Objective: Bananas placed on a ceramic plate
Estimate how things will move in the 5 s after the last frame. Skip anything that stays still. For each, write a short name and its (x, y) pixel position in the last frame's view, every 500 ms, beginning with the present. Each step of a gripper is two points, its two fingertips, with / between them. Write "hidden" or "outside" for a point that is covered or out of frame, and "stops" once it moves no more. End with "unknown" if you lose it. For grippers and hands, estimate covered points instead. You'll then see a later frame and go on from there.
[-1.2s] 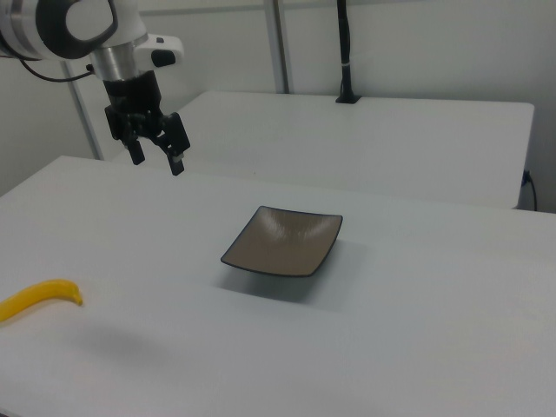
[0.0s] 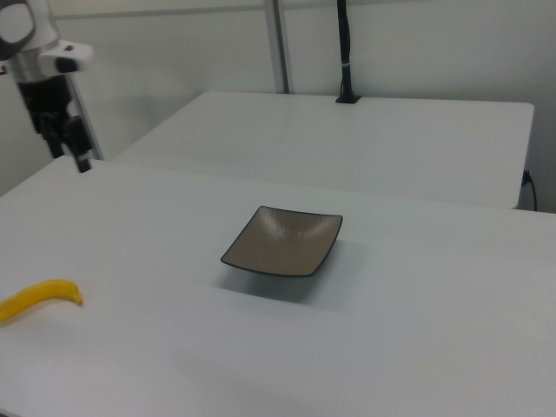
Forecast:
yellow banana: (35, 295) (35, 295) (35, 295) (35, 295) (35, 295) (35, 295) (35, 295) (36, 292) (38, 288) (47, 259) (67, 214)
gripper: (84, 171)/(60, 157) (23, 197)/(14, 178) (20, 244)/(15, 224) (24, 281)/(19, 259) (32, 298)/(28, 276) (37, 304)/(32, 282) (39, 306)/(34, 287) (39, 303)/(37, 296) (40, 302)/(38, 295) (48, 269)/(46, 263) (68, 220)/(63, 214)

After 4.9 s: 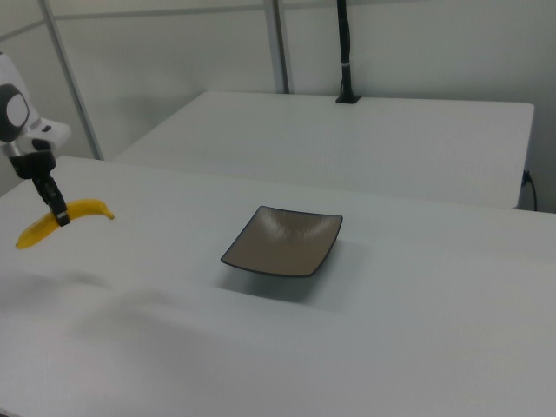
yellow banana: (61, 217) (109, 193) (157, 168) (200, 170) (241, 186) (264, 203) (280, 218) (283, 228) (286, 237) (288, 245) (288, 245)
gripper: (67, 224)/(62, 218) (92, 192)/(84, 187) (155, 169)/(143, 166) (207, 174)/(195, 171) (248, 197)/(236, 193) (276, 216)/(265, 211) (283, 225)/(272, 221) (284, 229)/(268, 221) (290, 222)/(260, 207) (260, 192)/(227, 178) (181, 167)/(144, 154)

